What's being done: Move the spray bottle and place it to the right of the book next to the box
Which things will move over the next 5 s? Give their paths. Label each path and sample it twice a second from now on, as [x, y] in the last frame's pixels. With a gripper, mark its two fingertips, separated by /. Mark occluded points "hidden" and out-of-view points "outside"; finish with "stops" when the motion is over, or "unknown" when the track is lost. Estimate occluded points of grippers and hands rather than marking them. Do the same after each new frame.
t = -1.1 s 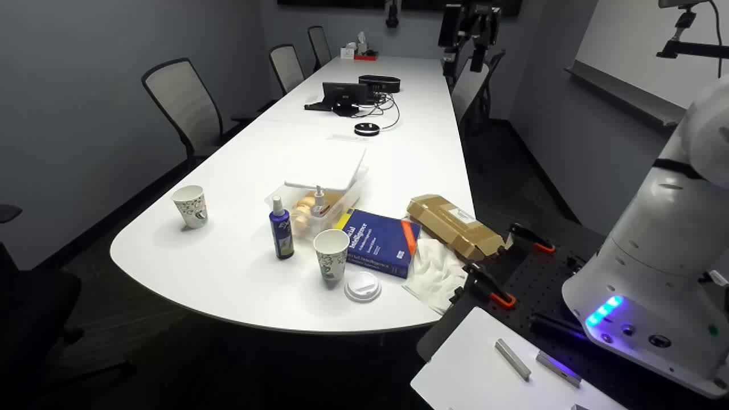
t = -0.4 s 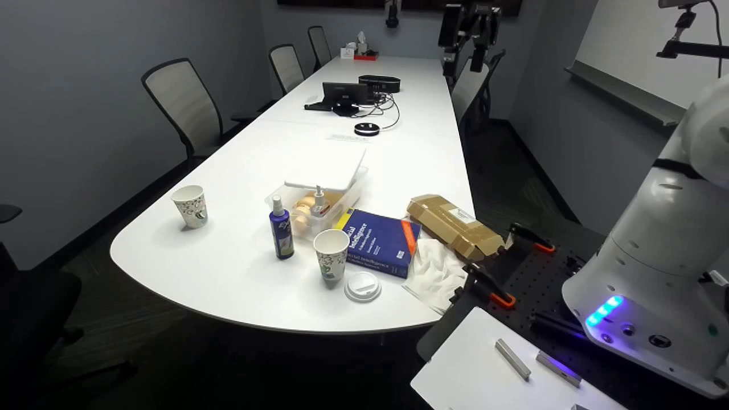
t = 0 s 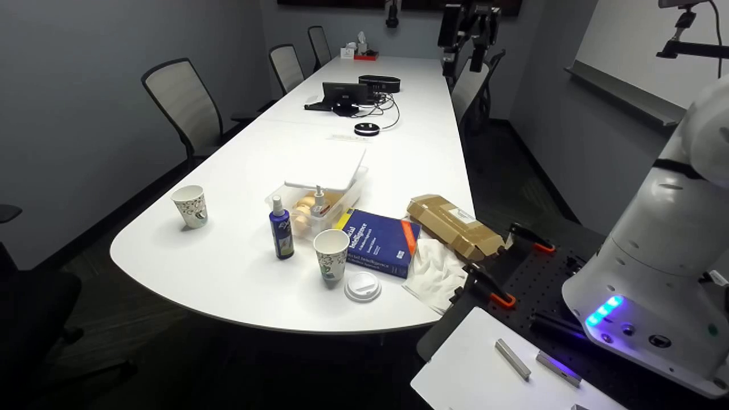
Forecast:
blue spray bottle: [281, 230] [281, 230] [281, 230] [281, 230] [281, 230] [281, 230] [281, 230] [282, 230] [286, 229] [274, 210] [278, 161]
gripper: [471, 71]/[448, 76] [432, 83]/[402, 87] [376, 106]/[339, 110] [333, 146]/[298, 152] [301, 180]/[265, 189] [294, 197]/[260, 205] [293, 200]/[260, 208] [288, 206]/[270, 211] [288, 209]/[277, 212] [278, 196]/[267, 198] [279, 139]/[267, 139]

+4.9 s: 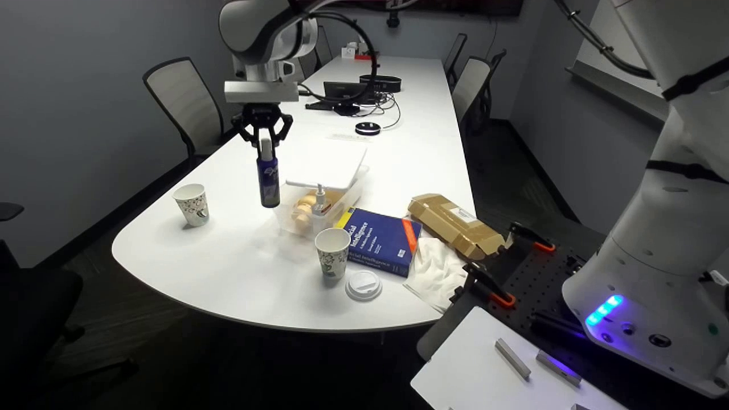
blue spray bottle: [268, 177] [309, 119] [364, 100] [393, 122] [404, 143] [406, 155] [407, 167] [408, 178] stops
gripper: [272, 157]/[260, 158] [316, 99]/[305, 98] [371, 86]/[362, 83] [402, 107]/[394, 104] [414, 129]/[407, 126] [418, 145]/[410, 142] [418, 159]/[411, 156] [418, 164]/[410, 161] [420, 160]/[401, 152] [410, 135]/[388, 127] [393, 116]/[365, 109]

